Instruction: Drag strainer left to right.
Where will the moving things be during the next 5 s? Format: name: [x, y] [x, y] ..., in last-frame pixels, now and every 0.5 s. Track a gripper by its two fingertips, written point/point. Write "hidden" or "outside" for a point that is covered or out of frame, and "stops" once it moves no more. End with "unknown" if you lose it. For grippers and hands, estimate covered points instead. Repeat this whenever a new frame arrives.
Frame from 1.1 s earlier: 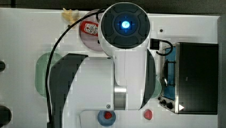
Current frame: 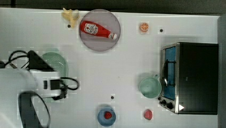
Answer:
green oval strainer: [52, 75] [52, 75] [52, 75] [52, 75] [60, 75] [71, 76] [84, 76] [100, 74] [110, 74] [122, 74] [124, 75]
gripper: [62, 88]/[46, 72] [46, 99]/[40, 83] [48, 86]/[46, 70] [62, 83]/[63, 68] [65, 83]/[66, 69] [78, 89]/[79, 75] [93, 84]/[95, 70] [108, 83]/[109, 69] [119, 83]/[120, 69] [130, 84]/[132, 69] [130, 86]/[127, 71]

